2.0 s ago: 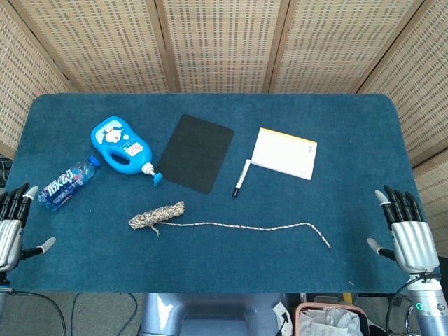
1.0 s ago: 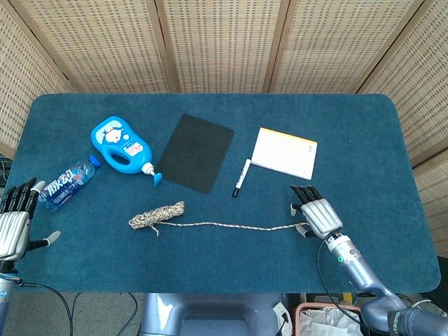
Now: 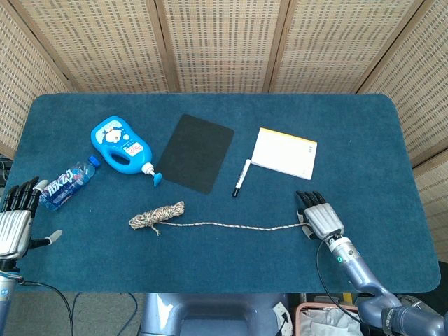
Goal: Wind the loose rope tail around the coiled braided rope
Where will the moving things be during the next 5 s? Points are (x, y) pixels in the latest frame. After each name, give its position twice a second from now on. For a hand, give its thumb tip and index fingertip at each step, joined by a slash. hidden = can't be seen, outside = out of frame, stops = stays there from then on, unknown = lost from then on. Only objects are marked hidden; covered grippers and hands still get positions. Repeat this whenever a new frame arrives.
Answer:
coiled braided rope: (179, 213) (179, 213) (179, 213) (179, 213) (179, 213) (179, 213) (179, 213) (179, 212) (178, 210) (181, 191) (202, 175)
left robot hand: (62, 231)/(47, 181) (62, 231)/(47, 181) (63, 231)/(48, 181) (71, 232)/(60, 182) (102, 232)/(100, 185) (133, 231)/(137, 194) (150, 228)/(155, 202) (152, 226)/(157, 204) (150, 222)/(152, 205) (153, 201)/(156, 185) (174, 180)/(179, 163)
right robot hand: (304, 226)/(301, 220) (305, 226)/(302, 221) (305, 226)/(302, 221) (305, 224)/(302, 220) (305, 222)/(302, 218) (306, 221)/(303, 217) (306, 220)/(303, 216) (306, 219)/(304, 215) (306, 218)/(304, 213) (300, 214)/(297, 210) (289, 200)/(285, 195)

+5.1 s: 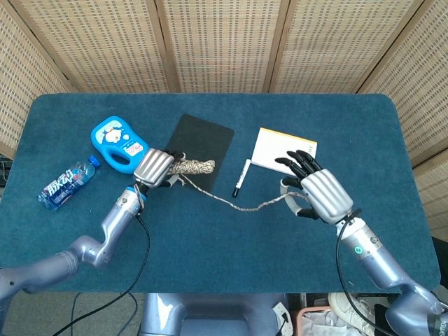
coiled braided rope: (206, 171) (222, 176) (228, 178) (228, 183) (232, 193) (232, 199) (231, 193) (225, 166) (223, 151) (219, 144) (217, 143)
left robot hand: (178, 176)/(184, 158) (194, 180)/(201, 164) (204, 186)/(212, 170) (209, 196)/(219, 181) (209, 210)/(221, 195) (208, 215)/(220, 200) (209, 204)/(218, 188) (213, 179)/(217, 160) (211, 163)/(214, 144) (207, 154)/(209, 136) (204, 152)/(205, 134)
right robot hand: (286, 197)/(283, 192) (267, 166)/(264, 160) (251, 133)/(248, 128) (251, 105)/(248, 100) (268, 90)/(265, 86) (277, 97)/(275, 93) (284, 116)/(283, 112) (285, 141)/(283, 136) (285, 166)/(283, 162) (283, 187)/(280, 183) (275, 202)/(271, 197)

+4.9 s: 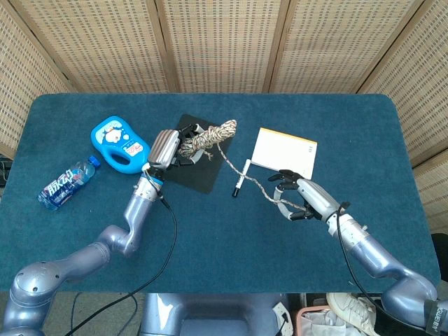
coiled braided rope: (216, 141) (221, 151) (221, 163) (223, 169) (224, 171) (229, 171) (233, 179) (234, 185) (236, 181) (233, 169) (229, 157)
left robot hand: (203, 150)/(204, 132) (206, 160)/(209, 142) (214, 169)/(216, 152) (211, 174)/(216, 157) (213, 175)/(217, 158) (217, 180)/(224, 162) (222, 189)/(230, 173) (222, 195)/(230, 179) (223, 191)/(230, 175) (222, 179)/(228, 162) (220, 168)/(224, 150)
right robot hand: (279, 204)/(275, 199) (260, 197)/(256, 192) (233, 183)/(230, 178) (213, 179)/(209, 174) (213, 183)/(210, 177) (214, 174)/(211, 168) (218, 146)/(215, 141) (240, 131)/(237, 127) (264, 133)/(261, 129) (273, 152)/(271, 148) (273, 175)/(271, 172)

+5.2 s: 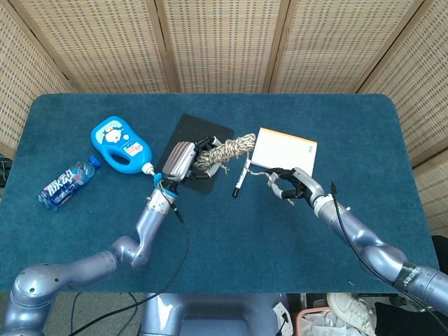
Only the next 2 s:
right robot hand: (272, 184)/(270, 181) (269, 191)/(266, 188) (265, 199)/(262, 196) (264, 203)/(262, 201) (277, 214)/(275, 175)

